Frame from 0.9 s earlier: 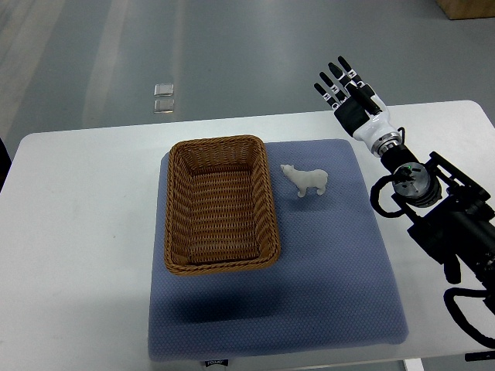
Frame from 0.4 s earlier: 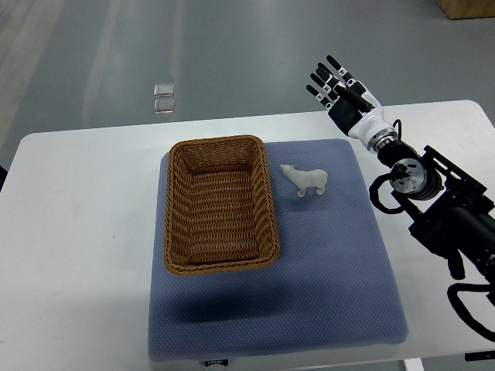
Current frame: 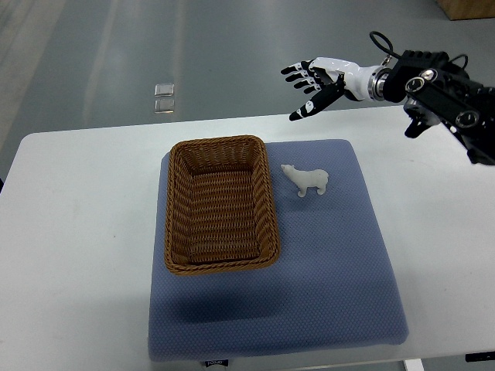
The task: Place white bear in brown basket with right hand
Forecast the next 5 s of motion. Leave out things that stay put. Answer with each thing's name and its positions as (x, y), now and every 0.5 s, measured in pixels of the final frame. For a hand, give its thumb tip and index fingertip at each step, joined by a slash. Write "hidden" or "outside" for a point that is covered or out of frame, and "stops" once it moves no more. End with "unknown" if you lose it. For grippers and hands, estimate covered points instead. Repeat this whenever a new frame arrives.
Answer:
white toy bear: (306, 180) (306, 180) (306, 180) (306, 180) (308, 178) (320, 118) (245, 126) (215, 169) (211, 192) (211, 197) (211, 197)
black and white robot hand: (292, 118)/(282, 72) (299, 141)/(275, 100) (299, 181)/(275, 144) (306, 193)/(284, 159) (305, 186)/(294, 160) (318, 128)/(308, 101) (244, 137)/(234, 108) (214, 180)/(204, 153) (213, 193)/(197, 161) (231, 166)/(208, 128) (304, 118)/(285, 86)

